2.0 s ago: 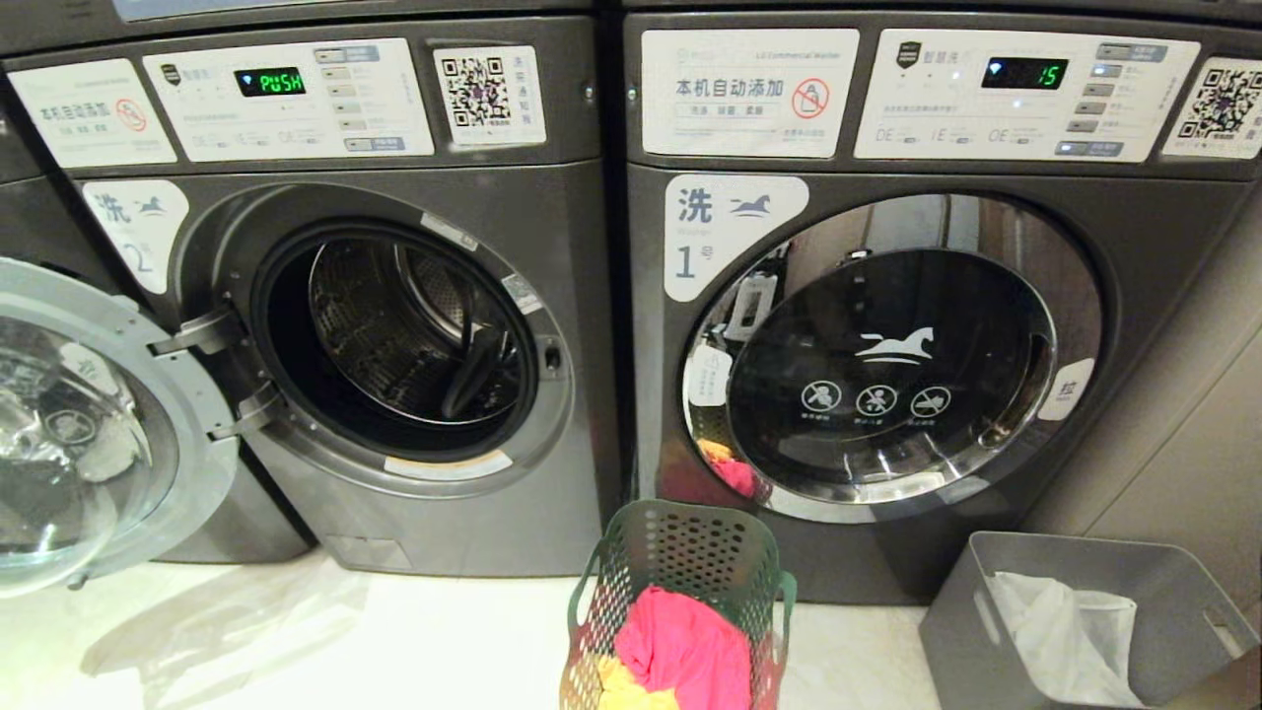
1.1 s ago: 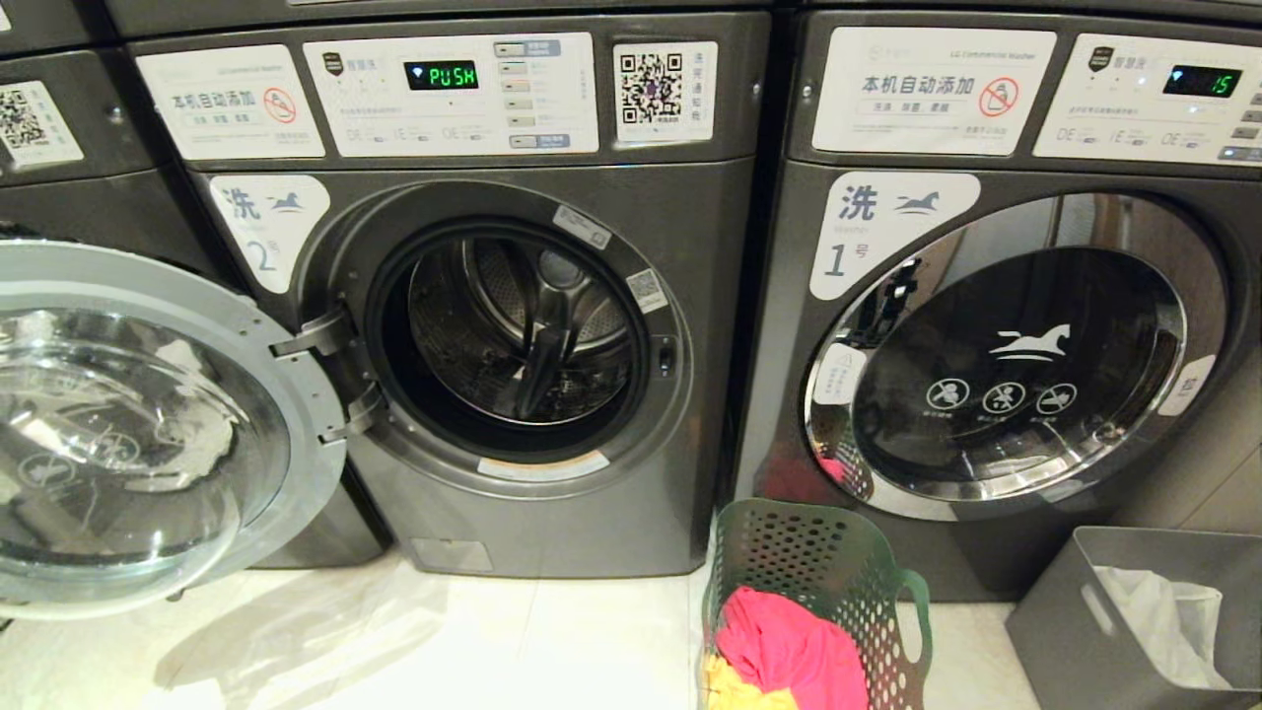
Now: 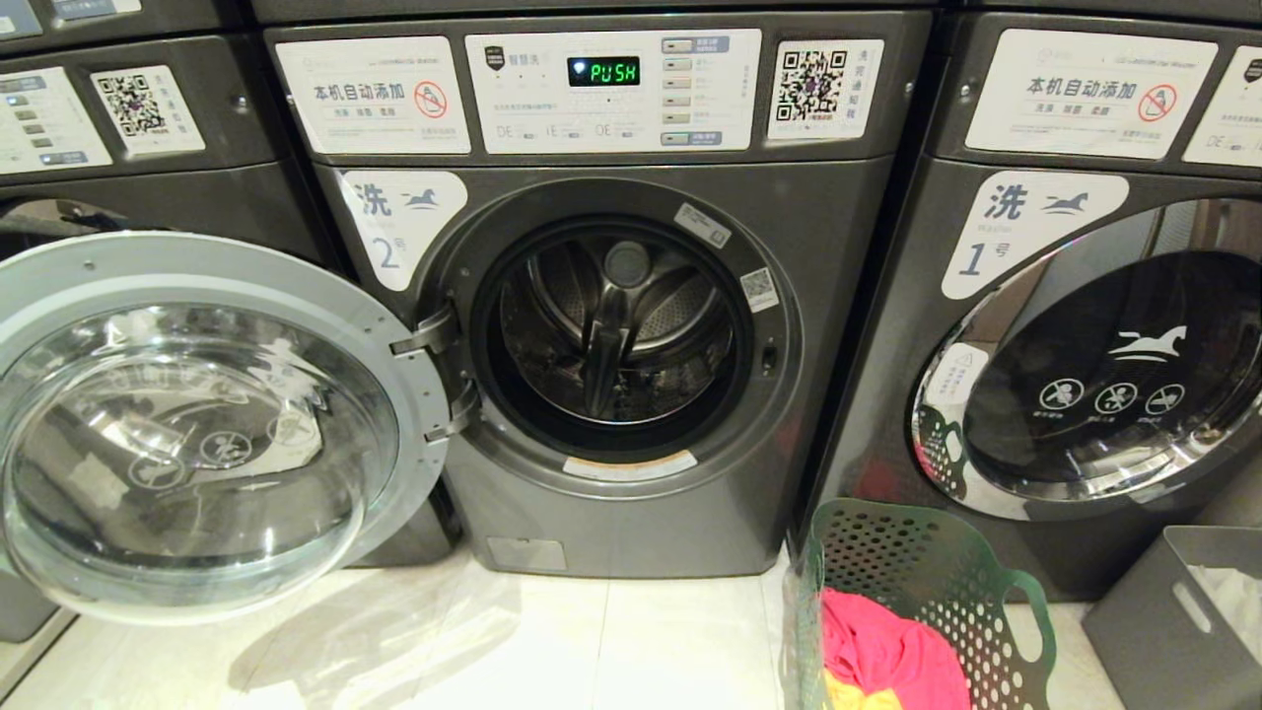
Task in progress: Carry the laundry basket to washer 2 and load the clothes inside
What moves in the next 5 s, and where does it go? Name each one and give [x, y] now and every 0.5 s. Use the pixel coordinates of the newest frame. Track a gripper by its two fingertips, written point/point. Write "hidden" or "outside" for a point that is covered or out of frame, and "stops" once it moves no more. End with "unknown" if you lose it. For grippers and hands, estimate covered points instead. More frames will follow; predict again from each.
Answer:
pink garment: [891, 651] [899, 673] [899, 688] [899, 690] [909, 680] [920, 670] [931, 658] [940, 648] stops

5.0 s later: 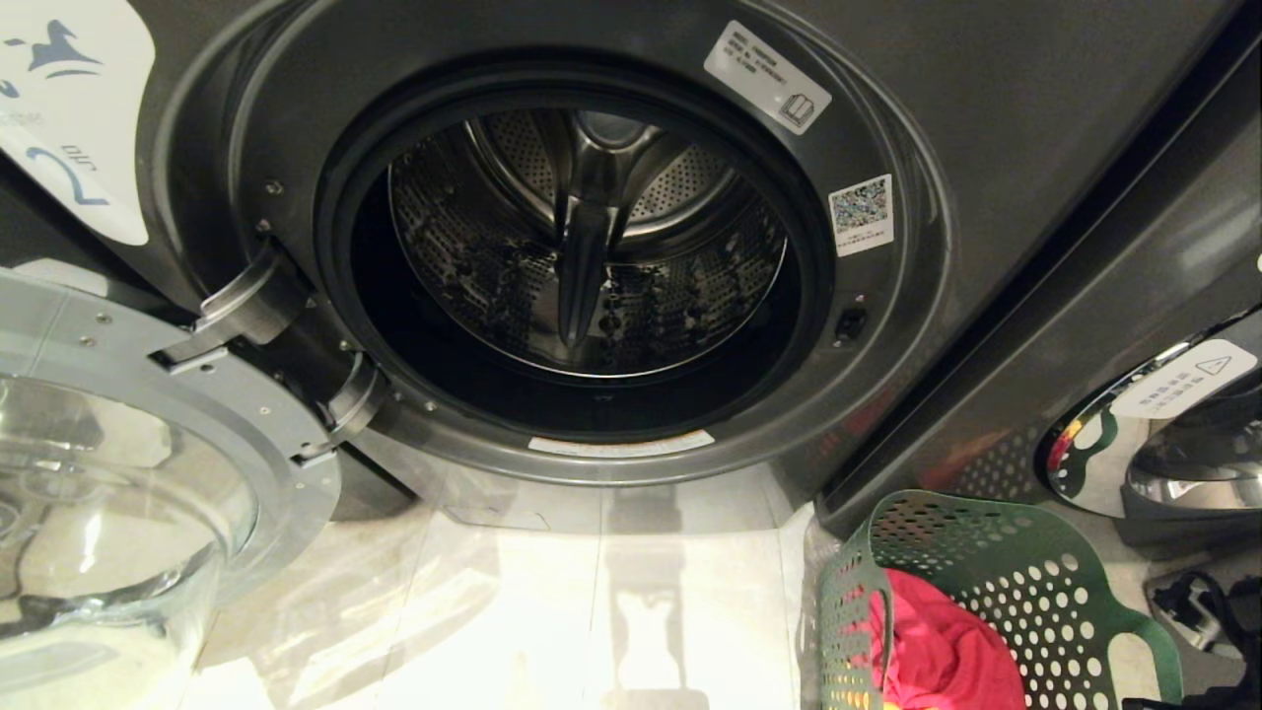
robot's right gripper: outside outside [995, 670]/[1058, 686] [989, 687]/outside [962, 693]/outside [934, 682]/[1007, 688] [919, 661]/[982, 648] [904, 693]/[956, 670] outside/[954, 692] outside/[945, 705] outside/[934, 697]

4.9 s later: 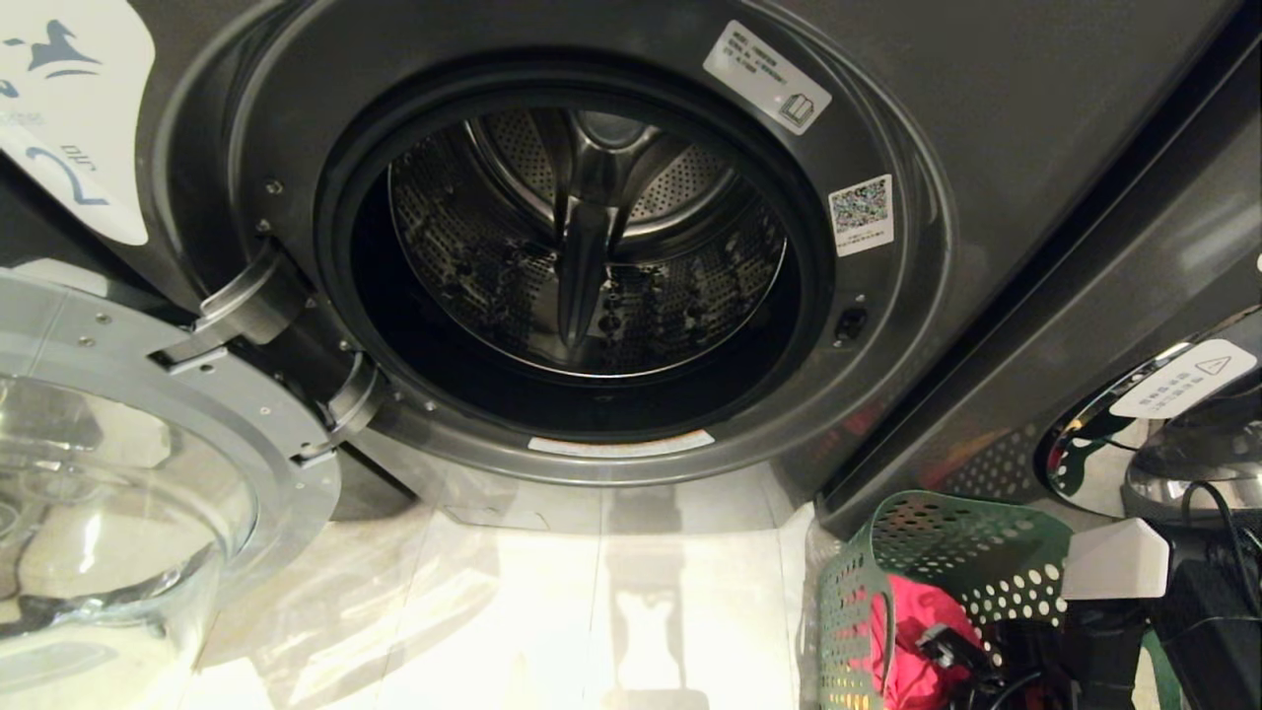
pink garment: [941, 647] [941, 647] [941, 647] [941, 647] [941, 647] [941, 647] [941, 647] [941, 647] [942, 646] [950, 640] [967, 627]
yellow garment: [868, 702] [868, 702] [868, 702] [868, 702] [869, 702] [872, 702] [877, 701] [879, 700] [883, 701] [896, 700] [922, 695]
robot's right gripper: outside/[935, 696] outside/[932, 703] outside/[932, 707] outside outside outside outside outside/[931, 708] outside outside outside

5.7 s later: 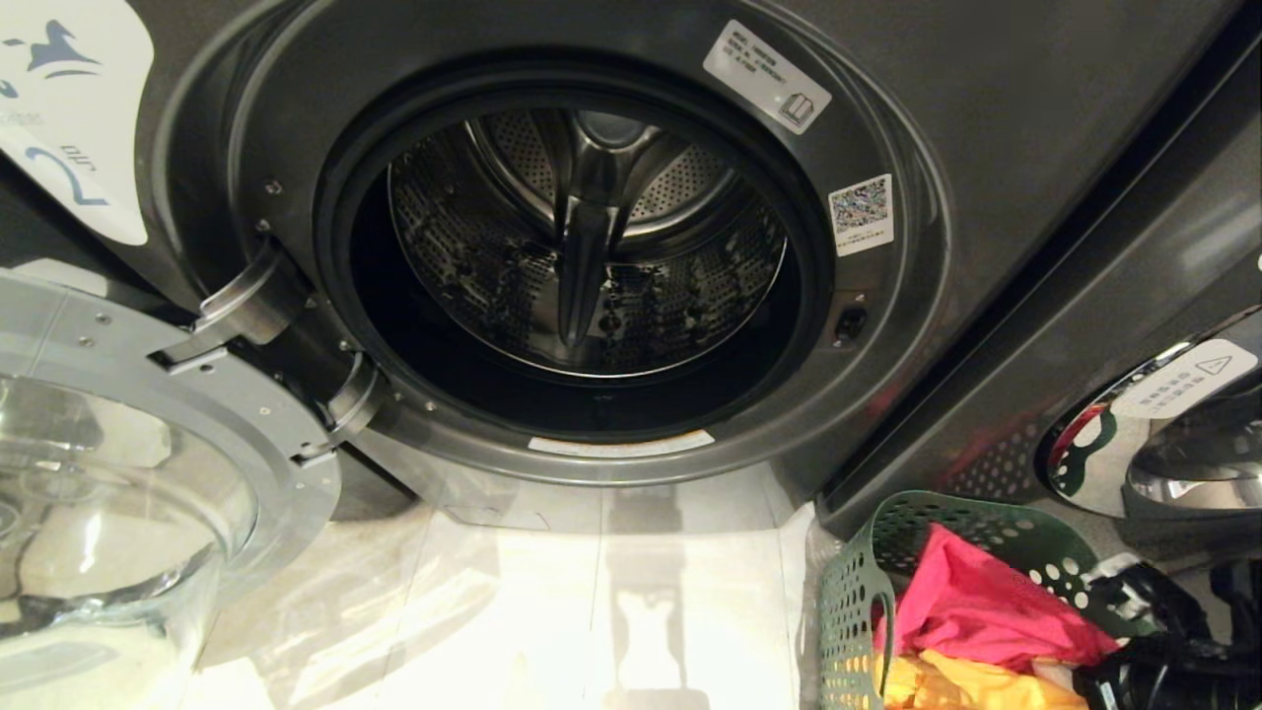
pink garment: [992, 607] [1045, 618] [1096, 578] [1101, 585] [1102, 582] [1104, 578] [1104, 536] [1080, 477] [1064, 472] [1057, 488] [1046, 509]
yellow garment: [960, 686] [983, 690] [1036, 674] [1040, 680] [1046, 679] [1050, 677] [1065, 659] [1065, 633] [1065, 639] [1071, 643] [1092, 654]
robot's right gripper: [1042, 671]/[1057, 664] [1115, 676]/[1134, 667] [1200, 613]/[1227, 607] [1228, 645]/[1255, 638] [1245, 631]/outside [1243, 640]/outside outside outside [1249, 466]/outside [1219, 480]/[1233, 461] [1200, 503]/[1213, 481]

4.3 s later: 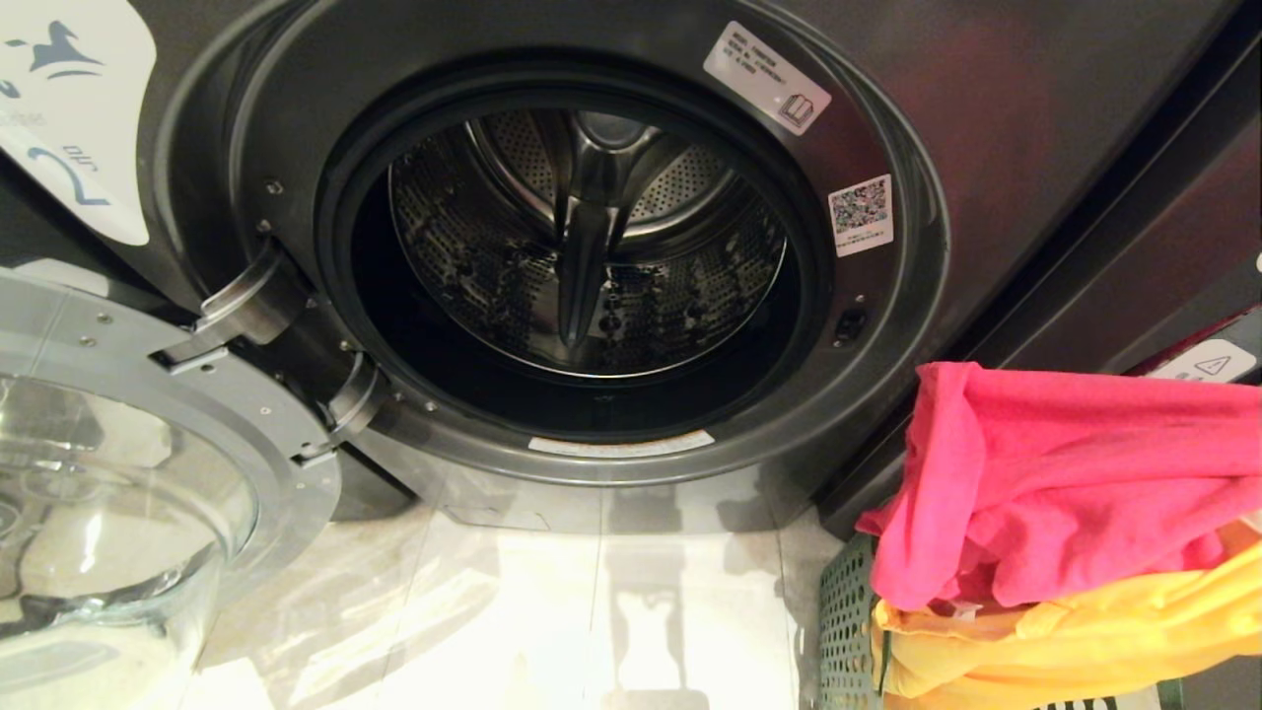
pink garment: [1063, 479] [1046, 507] [1049, 510] [1052, 510] [1044, 501] [1003, 463] [962, 426] [935, 410] [917, 403] [904, 396] [901, 379]
yellow garment: [1065, 639] [1083, 652] [1112, 658] [1142, 663] [1152, 658] [1108, 624] [1064, 590] [1038, 570] [1046, 574] [1052, 576] [1047, 565]
robot's right gripper: [1231, 475]/[1247, 458] [1203, 500]/[1216, 478] [1204, 497]/[1218, 475] [1226, 496]/[1239, 473] [1235, 501]/[1250, 479] [1112, 432]/[1136, 420] [1049, 366]/[1076, 363] [1022, 350]/[1048, 351] [993, 316]/[1016, 320] [955, 294]/[975, 298] [924, 262]/[943, 265]

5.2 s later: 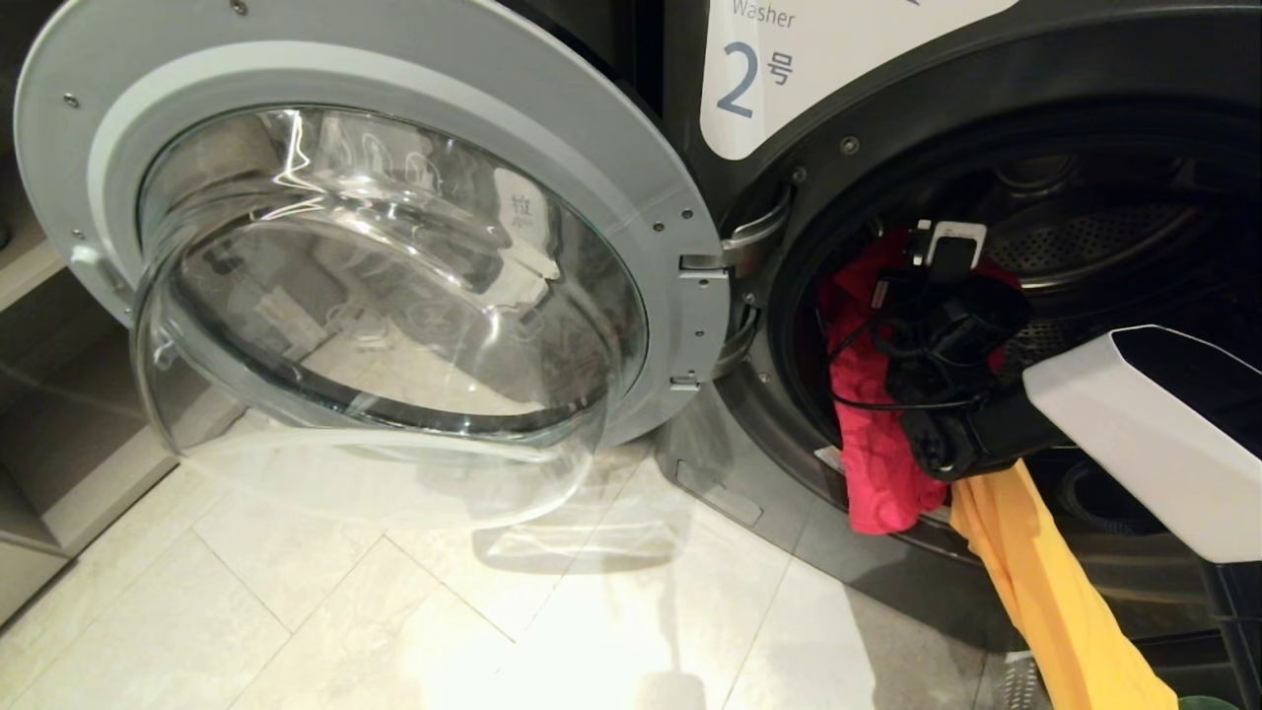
pink garment: [903, 365] [916, 319] [920, 293] [910, 297] [909, 311] [910, 321] stops
yellow garment: [1039, 554] [1017, 547] [991, 537] stops
robot's right gripper: [929, 246]/[948, 249] [954, 209]/[973, 212] [954, 185]/[974, 188] [954, 238]/[972, 240] [953, 240]/[989, 243] [925, 262]/[995, 267] [926, 284]/[1015, 291] [943, 295]/[1052, 309] [974, 390]/[1099, 393] [943, 494]/[1059, 480] [939, 511]/[1057, 527]

